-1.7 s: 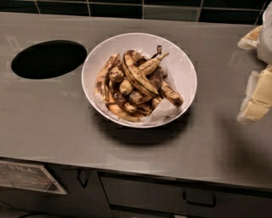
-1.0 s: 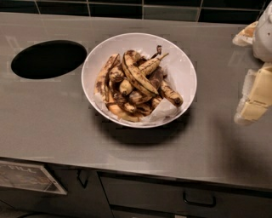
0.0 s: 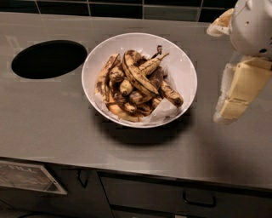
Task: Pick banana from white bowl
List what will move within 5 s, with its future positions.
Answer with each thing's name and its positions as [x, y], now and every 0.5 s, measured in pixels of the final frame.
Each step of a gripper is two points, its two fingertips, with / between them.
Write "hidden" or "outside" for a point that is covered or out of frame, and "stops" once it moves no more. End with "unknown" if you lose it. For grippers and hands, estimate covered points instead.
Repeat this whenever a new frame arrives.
robot gripper: [208, 32]/[218, 121] [187, 39]/[194, 110] [177, 40]/[181, 105] [160, 42]/[164, 106] [156, 45]/[157, 108] [158, 48]/[157, 111] [154, 51]/[152, 113] [147, 53]/[144, 114] [142, 54]/[137, 112] [145, 57]/[138, 112] [149, 61]/[141, 111]

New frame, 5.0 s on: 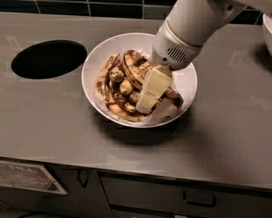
brown-spotted banana: [136, 74] [136, 74] [136, 74] [136, 74] [136, 74] [136, 74] [136, 73] [138, 72] [139, 71] [140, 69] [140, 65]
robot gripper: [149, 61]/[141, 111] [147, 64]/[140, 109] [145, 69]/[139, 105] [143, 74]/[139, 101] [143, 78]/[139, 98] [143, 77]/[139, 97] [144, 76]/[140, 95] [144, 74]/[141, 93] [143, 70]/[140, 89] [142, 64]/[139, 82] [140, 57]/[138, 72]

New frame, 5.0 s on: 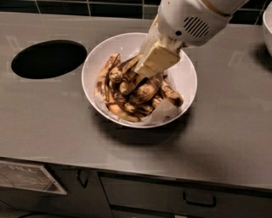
brown-spotted banana: [140, 65] [145, 80] [150, 96] stops
robot gripper: [140, 57]/[138, 72] [142, 47]/[138, 79] [144, 38]/[138, 85] [146, 31]/[139, 91] [149, 30]/[144, 98] [146, 34]/[146, 103] [139, 42]/[147, 104] [133, 49]/[147, 103] [134, 52]/[150, 103] [136, 55]/[154, 104] [138, 57]/[158, 104]

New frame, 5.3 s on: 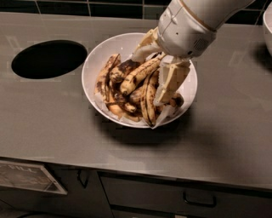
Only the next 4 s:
robot gripper: [133, 59]/[157, 104] [130, 62]/[157, 105] [129, 65]/[158, 106] [130, 66]/[159, 108] [131, 67]/[159, 109] [132, 71]/[158, 110] [132, 73]/[156, 109] [136, 78]/[154, 107] [139, 83]/[153, 104]

